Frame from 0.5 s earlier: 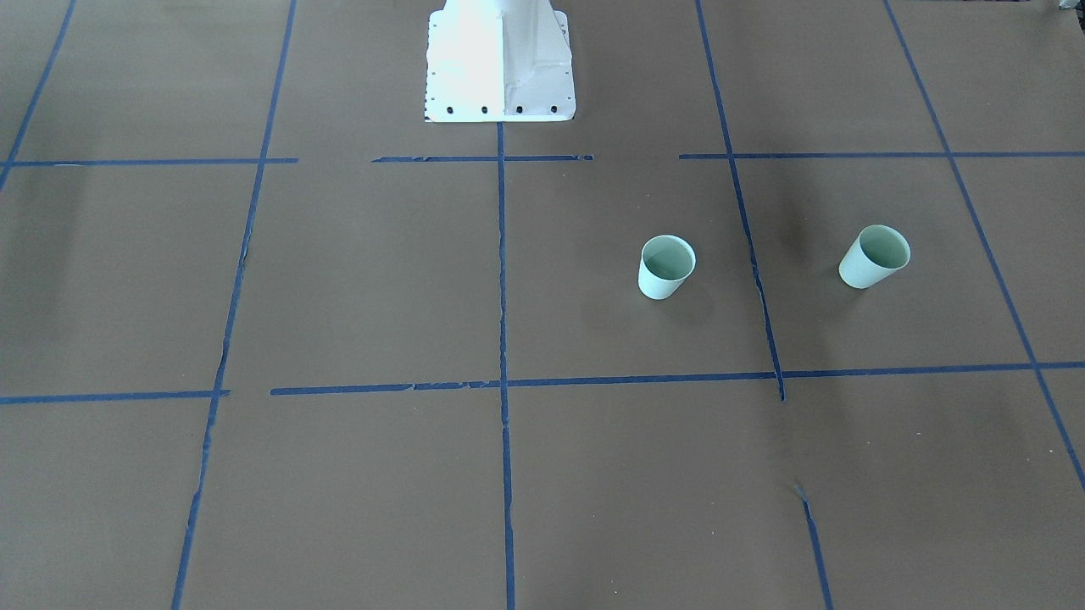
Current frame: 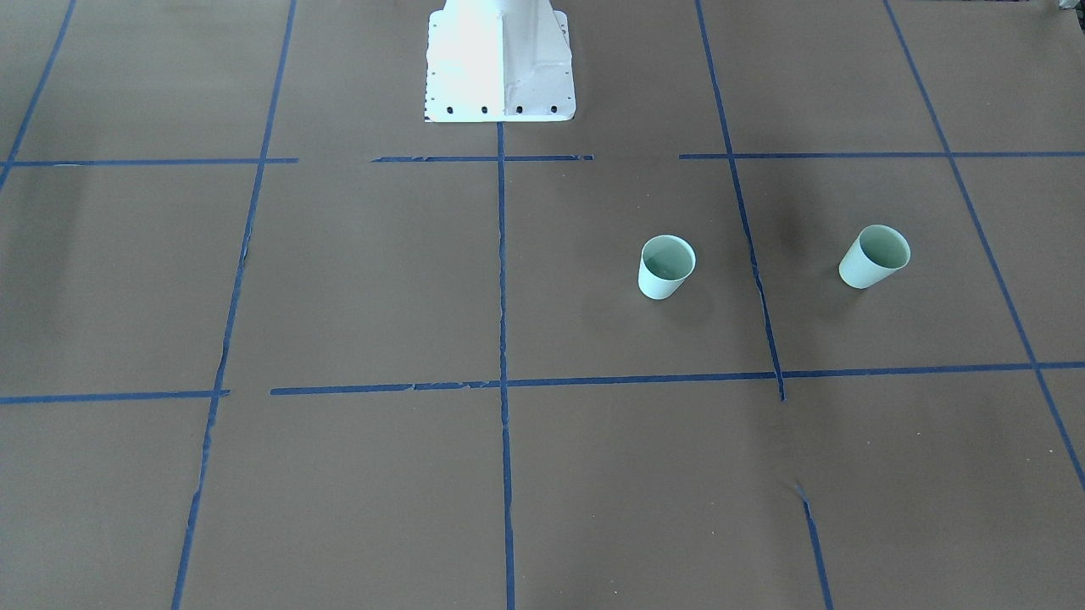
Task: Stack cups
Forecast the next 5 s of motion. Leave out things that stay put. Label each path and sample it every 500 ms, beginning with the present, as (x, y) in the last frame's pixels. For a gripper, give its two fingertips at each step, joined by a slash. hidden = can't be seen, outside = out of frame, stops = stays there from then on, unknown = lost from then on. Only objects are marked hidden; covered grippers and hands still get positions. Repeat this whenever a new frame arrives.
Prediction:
mint green cup: (875, 256) (875, 256) (875, 256) (875, 256) (875, 256) (872, 255) (869, 253) (858, 234) (814, 223) (728, 221) (687, 226)
robot's left gripper: outside outside (1026, 253)/(969, 256) (946, 253)/(897, 258) (926, 255)/(877, 260) (906, 258)/(874, 260) (888, 255)/(886, 256) (886, 229)/(884, 229) (822, 219)/(821, 219) (720, 213)/(719, 213) (704, 224)/(703, 224)

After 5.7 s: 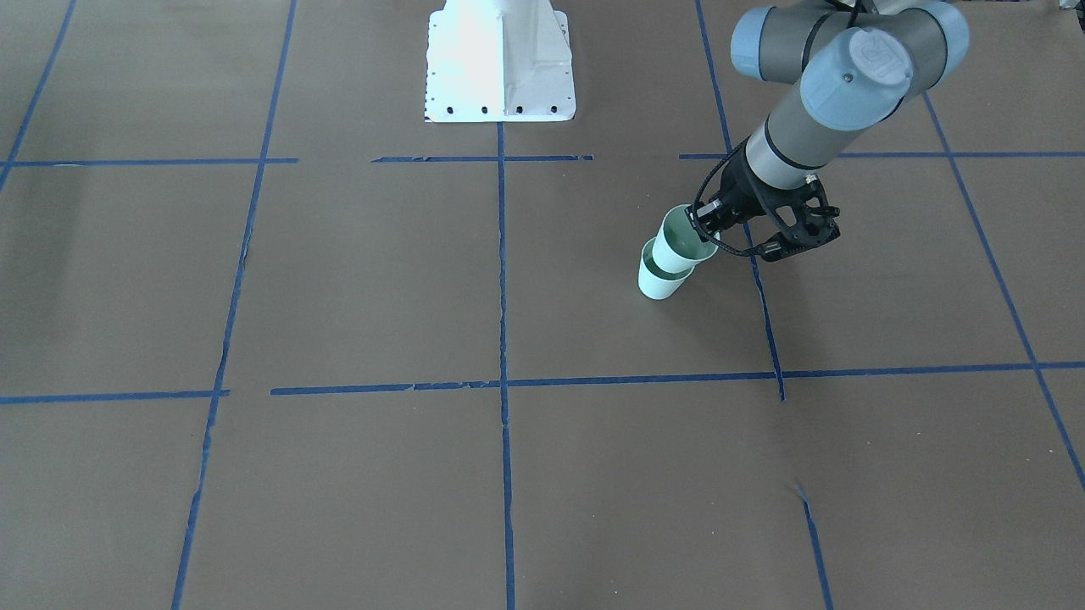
mint green cup: (683, 239) (669, 259) stops
robot's left gripper: (704, 237)/(702, 237) (718, 231)/(685, 240) (778, 234)/(720, 244) (952, 263)/(885, 261) outside/(1048, 256) outside outside stops

